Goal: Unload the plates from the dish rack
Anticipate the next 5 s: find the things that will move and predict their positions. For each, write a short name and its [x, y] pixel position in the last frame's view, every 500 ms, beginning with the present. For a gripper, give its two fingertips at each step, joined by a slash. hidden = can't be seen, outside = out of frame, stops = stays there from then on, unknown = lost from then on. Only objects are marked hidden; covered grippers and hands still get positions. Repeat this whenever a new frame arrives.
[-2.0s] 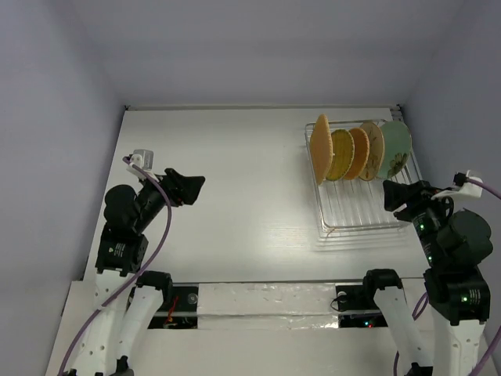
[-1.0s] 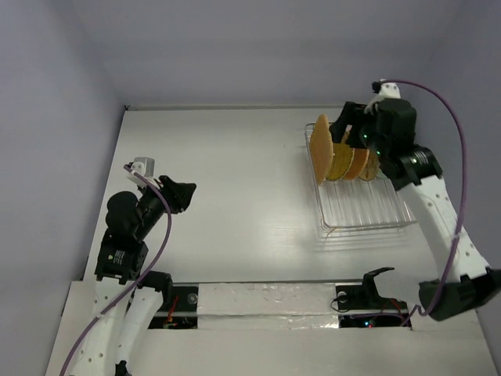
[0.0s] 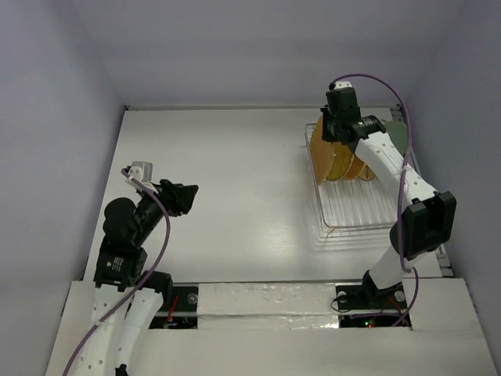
square orange woven plate: [322, 149] [330, 141] [296, 126] [238, 152] [211, 172] stops
beige plate with bird pattern: [369, 151] [369, 151] [369, 151] [369, 151] [369, 151] [369, 151] [369, 151] [369, 151] [369, 151] [373, 149] [384, 138]
right gripper: [326, 137]/[330, 139] [333, 130]/[337, 131] [308, 116]/[311, 120] [254, 140]/[256, 144] [226, 164]/[230, 168] [259, 145]/[263, 152] [340, 137]/[345, 143] [366, 144]/[377, 148] [371, 146]/[377, 147] [375, 141]/[379, 144] [392, 134]/[396, 137]

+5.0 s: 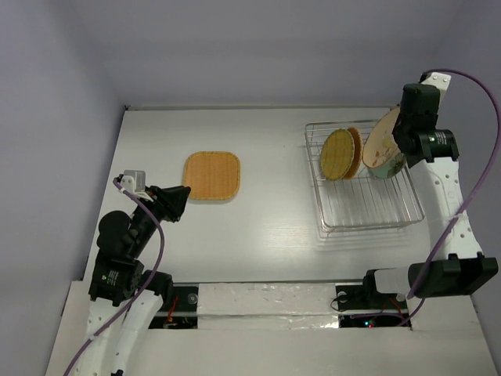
beige plate with bird pattern: [384, 137] [379, 134] [298, 177] [271, 219] [265, 222] stops
round yellow-green woven plate: [337, 154] [337, 154] [337, 154] [337, 154] [337, 154] [337, 154] [337, 154] [337, 154] [340, 150] [336, 137] [249, 143]
right gripper: [393, 133]/[397, 136] [398, 139]/[401, 143] [323, 162]/[326, 166] [289, 199]/[290, 203] [284, 203]/[287, 206] [286, 205]/[294, 209] [330, 152]/[331, 162] [345, 154]/[354, 158] [349, 152]/[353, 154] [347, 141]/[350, 144] [268, 140]/[271, 144]

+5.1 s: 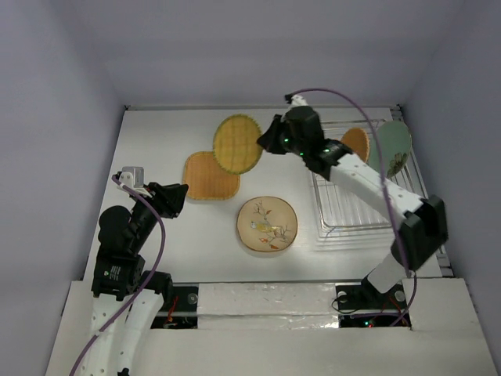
round yellow-green woven plate: [237, 144] [210, 165] [212, 171] [214, 174] stops
round orange woven plate: [353, 154] [353, 154] [353, 154] [353, 154] [353, 154] [353, 153] [356, 144] [329, 135] [231, 148] [211, 169] [212, 172]
right gripper: [258, 140]/[260, 144] [227, 161]/[229, 165] [227, 169]/[233, 172] [243, 173]/[257, 175] [346, 142]/[354, 151] [355, 157]/[363, 162] [359, 154]/[363, 157] [334, 146]/[337, 150] [245, 152]/[248, 156] [222, 171]/[228, 174] [232, 172]/[246, 174]

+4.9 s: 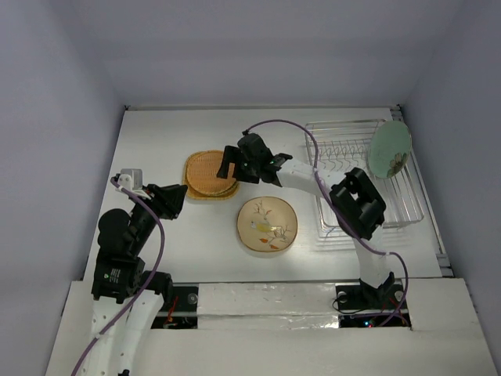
green plate with flower pattern: [390, 149] [390, 149] [389, 149] [390, 148] [393, 146] [401, 139] [386, 119] [263, 140] [212, 164] [210, 169] [211, 170]
left gripper: [186, 185]/[187, 188] [186, 186]/[186, 190] [189, 189]/[190, 193] [190, 191]/[192, 194] [189, 191]/[191, 194] [189, 191]/[190, 194] [188, 191]/[190, 194] [184, 189]/[186, 192] [184, 188]/[185, 191] [181, 186]/[185, 189] [172, 186]/[188, 189]
right gripper: [218, 176]/[233, 178] [320, 142]/[329, 148] [366, 151]/[373, 158] [390, 157]/[396, 162] [394, 155]/[398, 158] [400, 149]/[404, 152] [383, 136]/[387, 139] [276, 151]/[279, 155] [227, 171]/[230, 174] [223, 174]/[227, 178] [232, 175]/[235, 179]

